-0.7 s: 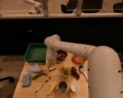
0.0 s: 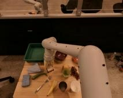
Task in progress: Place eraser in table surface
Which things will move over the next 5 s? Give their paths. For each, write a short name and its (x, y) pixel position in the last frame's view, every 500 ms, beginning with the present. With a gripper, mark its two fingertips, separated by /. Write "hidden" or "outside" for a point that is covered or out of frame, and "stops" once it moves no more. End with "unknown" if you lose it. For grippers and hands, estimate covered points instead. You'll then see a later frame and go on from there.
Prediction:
whiteboard eraser: (49, 67) (50, 67) (50, 68) (51, 69) stops
robot's right gripper: (48, 67)/(49, 67) (48, 68)/(49, 68) (50, 69)/(50, 69) (50, 70)/(51, 70) (48, 71)/(54, 69) (48, 71)/(54, 69) (48, 71)/(54, 69) (48, 71)/(54, 70) (45, 71)/(56, 69) stops

